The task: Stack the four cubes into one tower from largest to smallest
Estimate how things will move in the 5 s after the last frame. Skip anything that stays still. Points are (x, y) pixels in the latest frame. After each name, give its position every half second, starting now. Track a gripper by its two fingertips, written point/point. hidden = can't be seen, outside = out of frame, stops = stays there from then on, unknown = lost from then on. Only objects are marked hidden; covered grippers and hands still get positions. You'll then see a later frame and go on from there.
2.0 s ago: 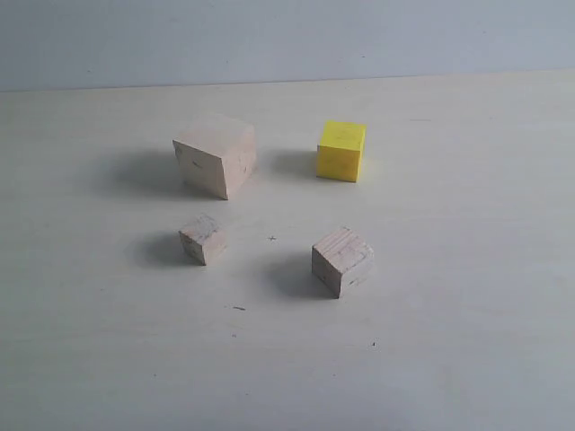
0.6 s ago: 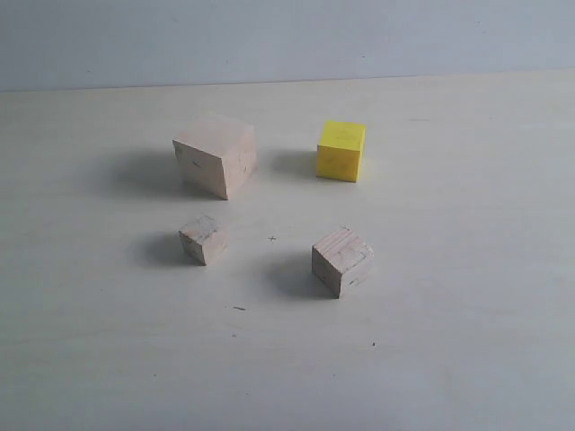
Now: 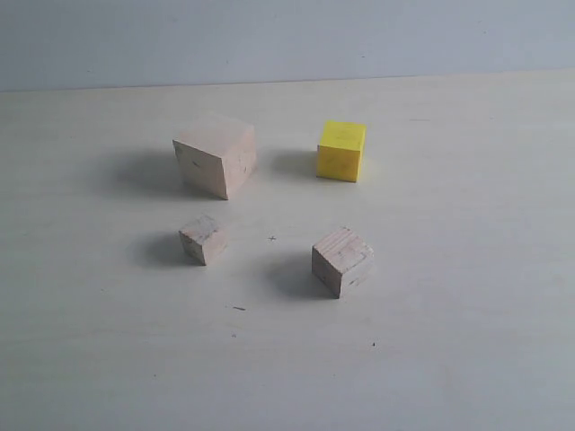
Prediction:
large wooden cube: (216, 155) (216, 155) (216, 155) (216, 155) (216, 155) (216, 155) (216, 155) (216, 155) (216, 155) (217, 156) (233, 174)
robot's left gripper: outside outside (40, 174)/(41, 175) (64, 168)/(65, 169) (68, 164)/(69, 164) (100, 165)/(101, 165) (116, 85)/(116, 85) (173, 56)/(174, 56) (195, 106)/(195, 106) (211, 116)/(212, 116) (218, 128)/(219, 128)
robot's right gripper: outside outside (496, 187)/(496, 187) (469, 150)/(470, 150) (471, 83)/(471, 83) (440, 133)/(440, 133) (437, 180)/(438, 180) (428, 217)/(429, 217) (436, 248)/(436, 248) (440, 234)/(440, 234) (439, 233)/(440, 233)

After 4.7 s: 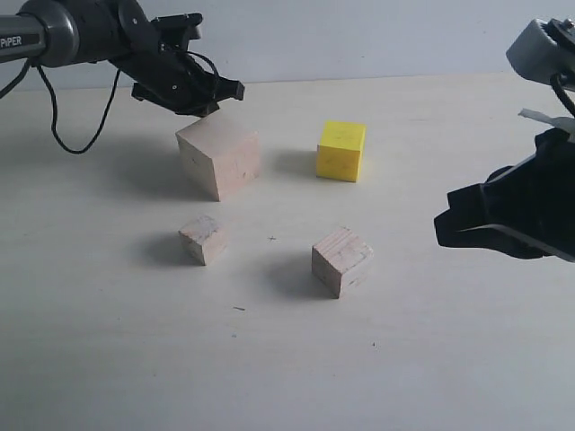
large wooden cube: (218, 157) (243, 185) (256, 200) (258, 203) stops
robot's left gripper: (216, 114)/(216, 114) (245, 145)/(246, 145) (271, 165)/(272, 165) (279, 166)/(280, 166) (283, 165)/(284, 166) (282, 156)/(283, 156) (200, 45)/(201, 45) (135, 102)/(136, 102) (59, 94)/(59, 95) (43, 135)/(44, 135) (43, 138)/(44, 138)
robot's right gripper: (440, 234)/(440, 234) (440, 233)/(440, 233) (441, 238)/(442, 238) (441, 238)/(442, 238) (441, 238)/(442, 238) (441, 238)/(442, 238) (456, 169)/(457, 169) (427, 27)/(427, 27) (376, 88)/(378, 86) (320, 94)/(375, 79) (316, 68)/(375, 75)

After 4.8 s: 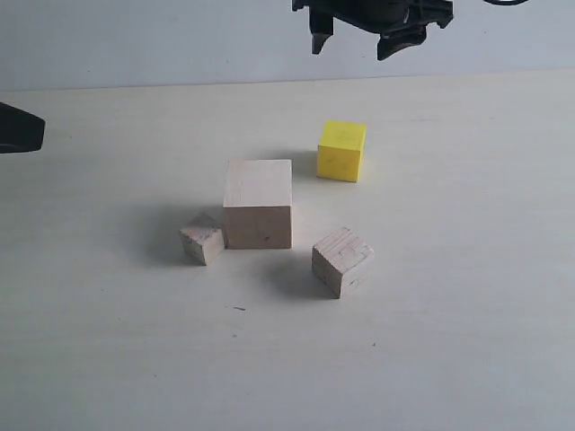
yellow cube: (341, 151) (341, 151) (341, 151) (341, 151) (340, 151) (346, 143) (334, 130) (309, 115) (265, 131) (254, 156) (255, 148)
robot's left gripper: (43, 135)/(44, 135) (44, 147)/(44, 147) (58, 168)/(59, 169) (65, 182)/(65, 182) (64, 182)/(64, 183) (63, 183)/(64, 183) (63, 182)/(64, 182) (61, 180)/(62, 180) (60, 175)/(61, 175) stops
robot's right gripper: (317, 50)/(378, 56) (312, 101)/(368, 110) (313, 107)/(368, 122) (318, 104)/(371, 121) (317, 132)/(368, 146) (323, 136)/(367, 144) (319, 71)/(370, 77) (268, 75)/(327, 76) (209, 107)/(274, 118) (223, 134)/(283, 144) (227, 129)/(286, 138)

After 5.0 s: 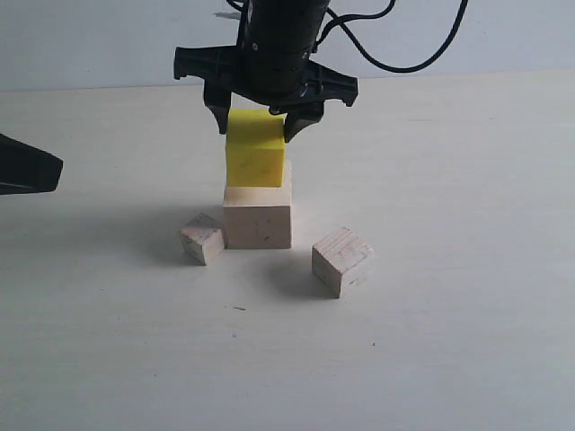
yellow cube: (255, 148) (261, 160) (260, 161) (258, 162) stops
robot's left gripper: (60, 175)/(61, 175) (60, 175)/(61, 175) (60, 175)/(61, 175) (60, 175)/(61, 175) (60, 175)/(61, 175) (60, 175)/(61, 175) (60, 175)/(60, 175) (59, 183)/(59, 183) (59, 184)/(59, 184) (58, 186)/(59, 186) (57, 197)/(58, 198)
robot's right gripper: (227, 129)/(286, 138) (233, 143)/(291, 149) (229, 139)/(286, 146) (229, 145)/(286, 151) (228, 145)/(286, 152) (226, 145)/(288, 152) (264, 98)/(282, 96) (370, 179)/(370, 179) (381, 261)/(389, 256) (323, 273)/(372, 233) (314, 273)/(361, 237)

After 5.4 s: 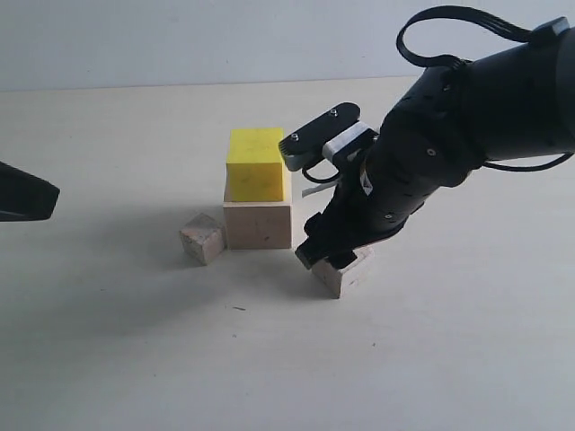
medium wooden cube: (342, 261) (342, 261) (346, 256) (359, 196) (346, 109) (280, 84) (255, 84) (261, 100) (262, 113) (263, 117) (264, 120)
robot's left gripper: (56, 203)/(57, 203) (56, 204)/(56, 204) (54, 211)/(55, 211) (56, 204)/(56, 204) (58, 178)/(59, 179) (57, 168)/(58, 168) (57, 166)/(58, 166) (57, 170)/(58, 170) stops
robot's right gripper: (322, 255)/(370, 219) (320, 257)/(369, 223) (325, 273)/(367, 242) (348, 207)/(398, 187) (311, 71)/(377, 73) (228, 64)/(295, 69) (216, 85)/(276, 89) (233, 99)/(290, 99) (232, 114)/(288, 114) (237, 111)/(292, 111) (237, 111)/(292, 111)

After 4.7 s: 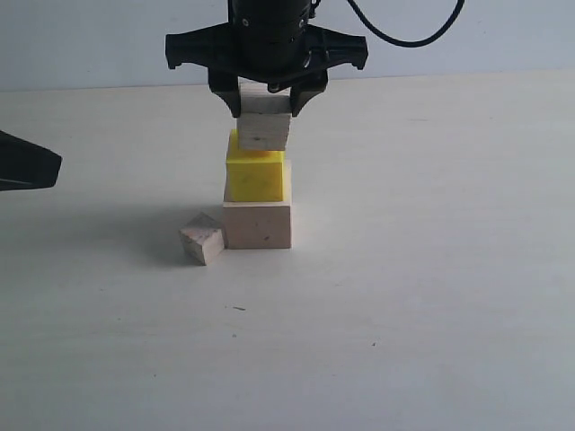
medium wooden cube: (264, 116) (264, 122) (257, 114) (255, 115) (254, 116) (253, 116) (254, 115) (252, 121) (250, 121) (253, 78) (267, 116)
robot's right gripper: (237, 110)/(292, 110) (238, 118)/(292, 117) (230, 106)/(285, 107) (229, 110)/(284, 111) (229, 110)/(283, 111) (227, 111)/(281, 110) (228, 110)/(282, 109) (226, 116)/(280, 115) (223, 116)/(278, 116) (224, 72)/(283, 73) (241, 116)/(298, 115)

